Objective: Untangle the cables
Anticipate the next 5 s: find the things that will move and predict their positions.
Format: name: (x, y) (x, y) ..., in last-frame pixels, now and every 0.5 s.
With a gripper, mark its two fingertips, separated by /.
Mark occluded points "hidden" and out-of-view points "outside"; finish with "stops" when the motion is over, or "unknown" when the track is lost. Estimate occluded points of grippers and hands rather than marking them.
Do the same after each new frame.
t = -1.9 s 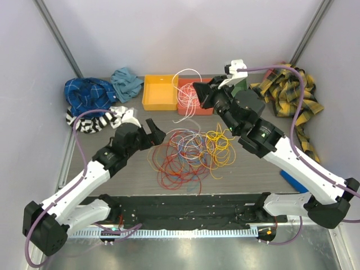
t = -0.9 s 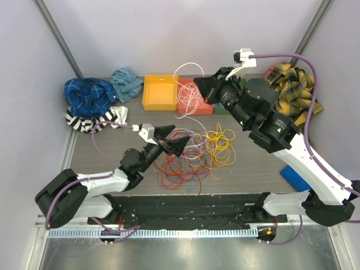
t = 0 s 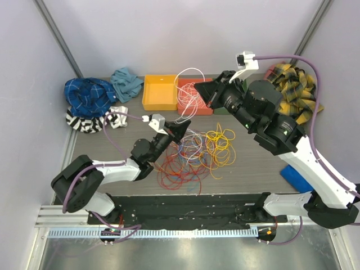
white cable: (186, 108) (187, 104) (181, 115) (177, 127) (175, 143) (172, 146) (169, 149) (165, 151) (167, 150) stops
robot's left gripper: (189, 119)/(189, 119) (142, 120)/(142, 120) (142, 127)/(142, 127) (150, 119)/(151, 119) (147, 135)/(147, 135) (155, 126)/(155, 126) (154, 129)/(154, 129) (152, 126)/(152, 126) (165, 118)/(166, 118) (170, 113)/(170, 113) (165, 113)/(166, 113)
robot's right gripper: (197, 84)/(197, 84) (224, 77)/(224, 77) (223, 86)/(223, 86) (204, 105)/(204, 105) (208, 133)/(208, 133) (195, 138)/(195, 138) (182, 155)/(182, 155) (171, 160)/(171, 160) (159, 151)/(168, 145) (161, 143)/(173, 137) (168, 143)/(169, 143)

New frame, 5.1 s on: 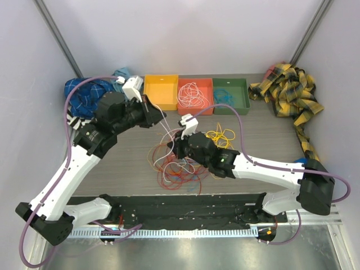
white cable: (168, 148) (182, 141) (201, 107) (199, 80) (198, 86) (196, 90) (194, 92) (193, 95) (194, 96) (194, 96) (195, 101)
robot's left gripper: (165, 114)/(165, 114) (144, 127)/(163, 126) (131, 140)/(150, 136) (131, 149)/(150, 145) (133, 153)/(151, 148) (134, 154)/(152, 149) (134, 156)/(153, 152) (134, 156)/(152, 152) (137, 159)/(155, 154) (139, 160)/(157, 156) (141, 159)/(159, 155)
robot's right gripper: (169, 143)/(169, 143) (181, 135)/(181, 135) (196, 65)/(196, 65) (202, 25)/(202, 25) (193, 44)/(193, 44) (187, 52)/(187, 52) (184, 68)/(184, 68) (180, 71)/(197, 74) (190, 86)/(207, 88) (189, 87)/(205, 89) (194, 94)/(212, 96)

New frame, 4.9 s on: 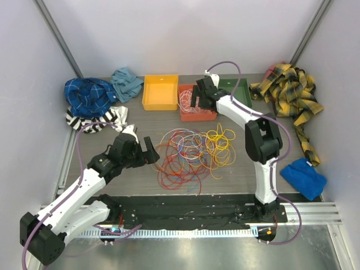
white cable: (195, 101) (196, 102) (196, 101) (195, 95) (195, 91) stops
blue cable: (184, 159) (184, 159) (184, 159) (184, 159) (184, 159) (184, 159) (184, 159) (184, 159) (184, 159) (184, 156) (185, 146)
red bin: (197, 102) (197, 103) (197, 103) (196, 97) (196, 92) stops
coiled white cable: (193, 102) (193, 102) (193, 102) (193, 96) (192, 92) stops
robot's right gripper: (195, 104)/(212, 106) (200, 95)/(211, 96) (194, 121)/(194, 121) (190, 119)/(190, 119) (190, 108)/(190, 108) (198, 114)/(209, 114) (184, 145)/(190, 143) (178, 162)/(186, 158) (183, 162)/(185, 161) (180, 144)/(180, 144) (183, 89)/(183, 89)

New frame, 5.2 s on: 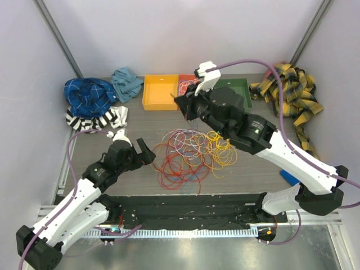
blue cable: (185, 143) (178, 162) (175, 163) (175, 163) (175, 164) (174, 164) (174, 164) (174, 164) (178, 148) (185, 130) (190, 121)
robot's left gripper: (138, 161)/(154, 154) (125, 160)/(141, 151) (127, 160)/(143, 151) (140, 159)/(155, 153) (138, 159)/(151, 152) (134, 166)/(147, 159) (134, 166)/(148, 159) (134, 167)/(147, 160) (134, 166)/(147, 159) (136, 164)/(150, 156) (153, 142)/(165, 138)
robot's right gripper: (176, 99)/(177, 99) (159, 146)/(161, 145) (160, 142)/(170, 137) (173, 144)/(179, 141) (174, 149)/(177, 148) (167, 149)/(172, 146) (170, 149)/(173, 147) (173, 149)/(173, 149) (174, 128)/(174, 128) (204, 75)/(204, 75) (207, 66)/(207, 66)

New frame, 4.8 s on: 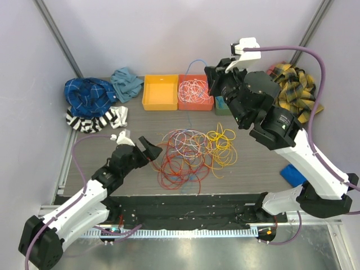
blue cable: (191, 121) (188, 121) (188, 121) (195, 120) (186, 130) (183, 118) (187, 113) (187, 118) (183, 120) (188, 131) (192, 128)
robot's left gripper: (147, 156)/(161, 148) (170, 129)/(185, 136) (181, 126)/(197, 136) (184, 121)/(185, 122) (188, 82)/(188, 82) (192, 52)/(192, 52) (195, 45)/(195, 45) (199, 59)/(199, 59) (192, 63)/(193, 63) (189, 77)/(189, 77) (187, 72)/(190, 72)
robot's right gripper: (207, 68)/(207, 68) (203, 69)/(203, 69) (201, 71)/(201, 71) (218, 71)/(218, 71) (208, 92)/(217, 91) (207, 109)/(220, 107) (201, 121)/(216, 117) (180, 123)/(196, 118) (184, 119)/(188, 118) (198, 103)/(198, 103) (199, 113)/(199, 113)

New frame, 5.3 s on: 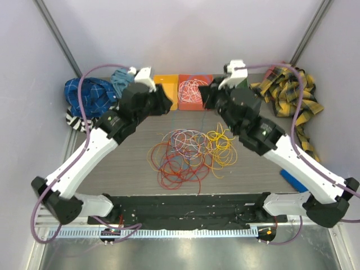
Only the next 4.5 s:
blue cable: (194, 125) (212, 93) (215, 80) (219, 82) (220, 85) (221, 95) (222, 98) stops
robot's left gripper: (164, 101)/(172, 101) (133, 128)/(141, 126) (138, 146)/(145, 144) (140, 153)/(147, 150) (145, 158)/(150, 156) (146, 160)/(151, 158) (147, 160)/(153, 158) (148, 160)/(153, 158) (148, 162)/(153, 160) (148, 163)/(154, 161)
robot's right gripper: (202, 86)/(202, 86) (231, 32)/(231, 32) (239, 21)/(239, 21) (231, 47)/(231, 47) (236, 43)/(236, 43) (233, 63)/(233, 63) (237, 78)/(248, 84) (232, 74)/(245, 81) (206, 111)/(220, 113) (205, 118)/(218, 117)

